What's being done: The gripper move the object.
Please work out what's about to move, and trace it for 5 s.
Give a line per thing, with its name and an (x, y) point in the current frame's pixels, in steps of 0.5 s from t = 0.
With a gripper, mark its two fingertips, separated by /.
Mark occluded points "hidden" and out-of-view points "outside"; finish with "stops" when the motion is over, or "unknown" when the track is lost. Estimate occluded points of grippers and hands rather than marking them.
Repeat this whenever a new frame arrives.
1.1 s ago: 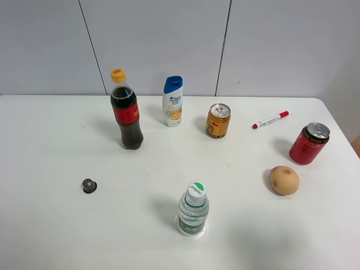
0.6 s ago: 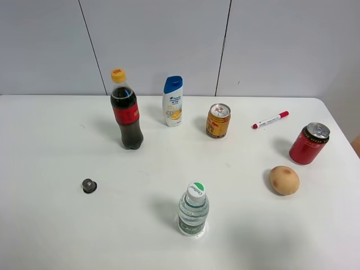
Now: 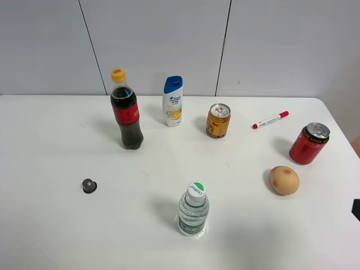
black robot gripper: (352, 211)/(354, 200) (331, 163)/(329, 151) (308, 116)/(304, 106) (268, 108)/(263, 100) (231, 113)/(227, 102) (215, 112)/(214, 94) (207, 122)/(205, 104) (209, 127)/(207, 110) (208, 126)/(206, 110) (207, 126)/(204, 111) (205, 123)/(202, 106)

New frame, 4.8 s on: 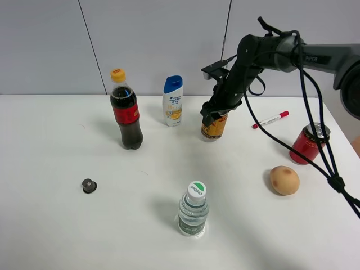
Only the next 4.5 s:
gold Red Bull can: (215, 121) (212, 112) (166, 137) (166, 141) (165, 144) (163, 145) stops
black robot gripper: (206, 126)/(204, 111) (203, 120)/(200, 98) (159, 147)/(156, 128) (160, 151)/(157, 134) (161, 153)/(157, 137) outside outside outside outside outside

